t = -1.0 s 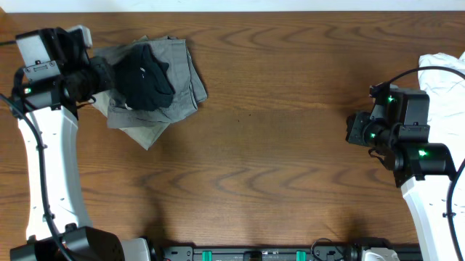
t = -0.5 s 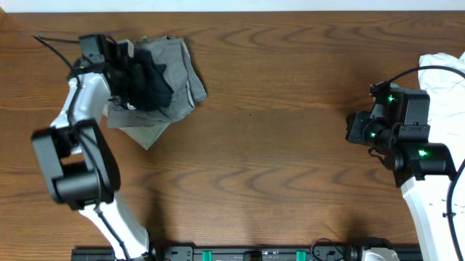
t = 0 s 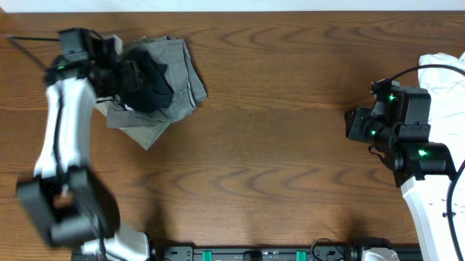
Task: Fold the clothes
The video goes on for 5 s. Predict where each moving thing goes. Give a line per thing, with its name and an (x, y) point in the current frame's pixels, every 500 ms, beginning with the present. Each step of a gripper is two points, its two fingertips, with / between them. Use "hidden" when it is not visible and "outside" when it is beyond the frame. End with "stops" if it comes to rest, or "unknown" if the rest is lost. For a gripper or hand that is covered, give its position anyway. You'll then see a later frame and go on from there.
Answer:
robot's left gripper: (123, 82)/(142, 76) (98, 124)/(140, 114) (93, 128)/(136, 117) (93, 128)/(136, 117) (93, 128)/(136, 117) (93, 127)/(136, 117) (93, 127)/(136, 117) (93, 127)/(136, 117) (93, 128)/(135, 117) (89, 109)/(139, 109) (109, 143)/(155, 145)
robot's right gripper: (346, 113)/(357, 115) (325, 102)/(359, 102) (318, 111)/(350, 112) (327, 102)/(364, 94) (342, 143)/(388, 130) (332, 147)/(375, 136) (326, 151)/(366, 140) stops

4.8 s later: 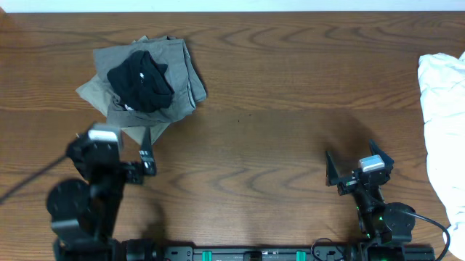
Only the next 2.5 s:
robot's left gripper: (102, 129)/(148, 130) (115, 153)/(158, 155) (127, 150)/(166, 152) (136, 149)/(174, 154) stops

